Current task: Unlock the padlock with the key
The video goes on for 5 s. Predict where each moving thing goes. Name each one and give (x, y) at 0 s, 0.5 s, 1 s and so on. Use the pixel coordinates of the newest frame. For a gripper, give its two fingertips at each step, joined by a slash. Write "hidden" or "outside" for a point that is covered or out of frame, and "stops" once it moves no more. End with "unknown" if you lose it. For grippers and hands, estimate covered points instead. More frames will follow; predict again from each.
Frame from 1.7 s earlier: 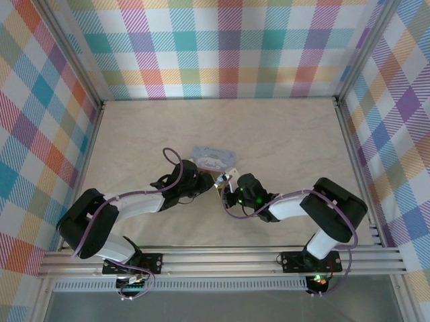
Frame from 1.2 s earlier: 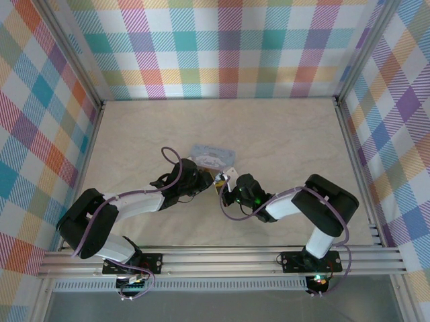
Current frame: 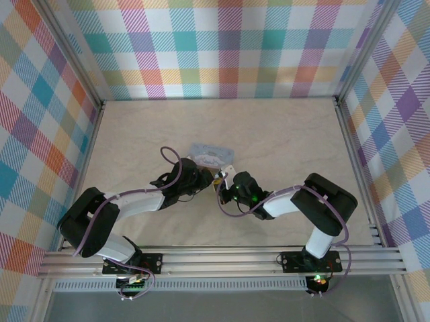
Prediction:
robot's left gripper: (208, 180)/(212, 177) (202, 180)/(212, 173) (197, 184)/(205, 176) (201, 186)/(207, 179) (203, 188)/(208, 181) (205, 189)/(210, 183) (208, 188)/(211, 184) stops
robot's right gripper: (215, 183)/(215, 183) (215, 190)/(216, 190) (214, 191)/(214, 191) (212, 193)/(212, 193) (212, 193)/(213, 193) (212, 193)/(212, 193) (212, 192)/(212, 192) (212, 192)/(213, 192) (214, 187)/(220, 191) (219, 179)/(234, 182) (226, 173)/(245, 171)

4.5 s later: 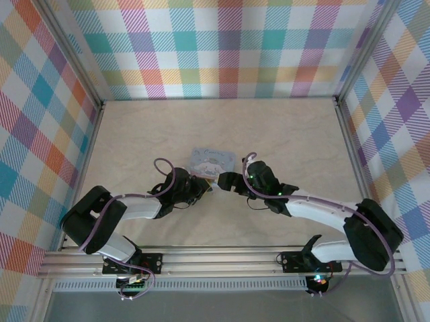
robot's right gripper: (219, 179)/(234, 183) (226, 173)/(245, 171) (224, 180)/(242, 163) (224, 204)/(229, 178) (220, 207)/(224, 182) (218, 208)/(222, 189) (215, 200)/(218, 189) (214, 195)/(216, 188) (214, 192)/(215, 189) stops

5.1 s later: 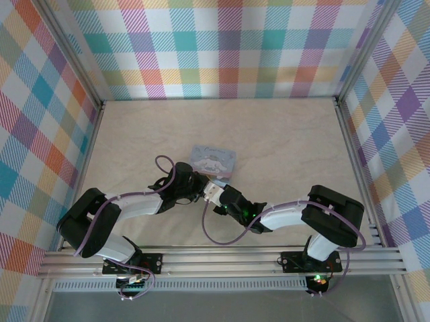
blue cartoon tin box: (212, 166) (213, 166) (214, 166) (217, 164) (221, 163) (223, 163) stops
small teal padlock: (210, 187) (211, 187) (214, 186) (219, 184) (228, 183) (231, 184) (233, 185) (232, 186) stops
small silver key: hidden hidden hidden (224, 190) (230, 191) (233, 191) (235, 192) (232, 193) (226, 193) stops
robot's left gripper: (210, 185)/(211, 184) (210, 185)/(211, 183) (212, 184)/(213, 182) (208, 187)/(213, 182) (198, 184)/(205, 177) (194, 185)/(202, 179) (194, 184)/(202, 178) (192, 184)/(200, 178) (192, 179)/(200, 173) (195, 169)/(210, 158) (210, 156)/(228, 146)
robot's right gripper: (215, 190)/(215, 190) (215, 190)/(215, 190) (217, 190)/(217, 190) (222, 189)/(222, 189) (230, 191)/(230, 191) (235, 191)/(235, 191) (233, 193)/(234, 193) (234, 193)/(236, 195) (238, 193)/(243, 195) (242, 185)/(255, 187) (246, 186)/(265, 188)

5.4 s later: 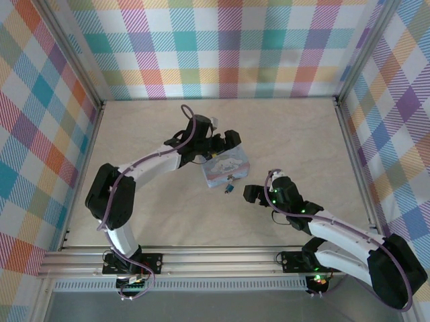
robot's right gripper: (247, 188)/(266, 191) (246, 193)/(265, 195) (240, 190)/(257, 192) (235, 184)/(246, 187) (232, 180)/(240, 182) (228, 180)/(235, 181) (226, 179)/(231, 180) (226, 179)/(229, 180) (227, 180)/(229, 180) (227, 181)/(230, 182) (228, 183)/(231, 184)

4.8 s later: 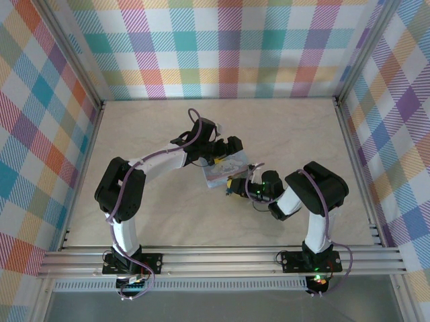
small teal padlock: (229, 189) (229, 189) (228, 189) (227, 187) (226, 186) (227, 186) (228, 186) (231, 183) (233, 180) (239, 176) (246, 178)
small silver key: (227, 195) (225, 194) (224, 193) (222, 192) (221, 191) (223, 192) (224, 191) (226, 188) (229, 184) (235, 181) (244, 184)
robot's left gripper: (224, 157)/(241, 149) (224, 157)/(241, 149) (224, 157)/(241, 149) (224, 157)/(240, 149) (223, 157)/(240, 148) (223, 157)/(240, 148) (223, 157)/(240, 148) (223, 157)/(240, 148) (223, 157)/(240, 148) (211, 147)/(230, 139) (186, 149)/(207, 145)
robot's right gripper: (228, 183)/(231, 183) (228, 183)/(231, 184) (230, 184)/(232, 184) (228, 182)/(230, 183) (227, 181)/(228, 181) (230, 182)/(230, 182) (231, 181)/(231, 181) (235, 178)/(235, 178) (238, 175)/(238, 175) (243, 171)/(243, 171) (249, 173)/(249, 173)

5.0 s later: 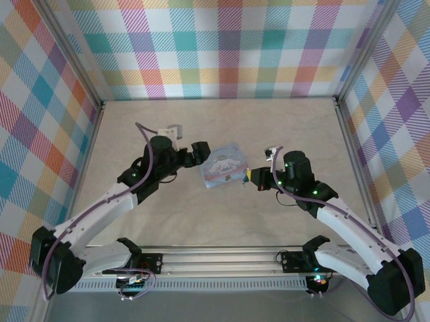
small teal padlock: (246, 178) (247, 190) (249, 202) (249, 211) (247, 211) stops
small silver key: (244, 184) (246, 196) (247, 208) (248, 218) stops
robot's left gripper: (187, 149)/(207, 145) (167, 153)/(188, 153) (157, 155)/(180, 154) (157, 155)/(179, 154) (157, 155)/(179, 154) (156, 155)/(178, 154) (156, 156)/(178, 154) (155, 156)/(178, 155) (149, 155)/(173, 153) (147, 153)/(173, 152) (137, 155)/(163, 152)
robot's right gripper: (249, 172)/(249, 172) (254, 187)/(255, 187) (253, 200)/(253, 200) (250, 206)/(250, 206) (245, 206)/(245, 206) (243, 206)/(243, 206) (243, 206)/(244, 206) (245, 199)/(254, 199) (258, 174)/(282, 173) (284, 155)/(310, 156) (293, 156)/(316, 159)

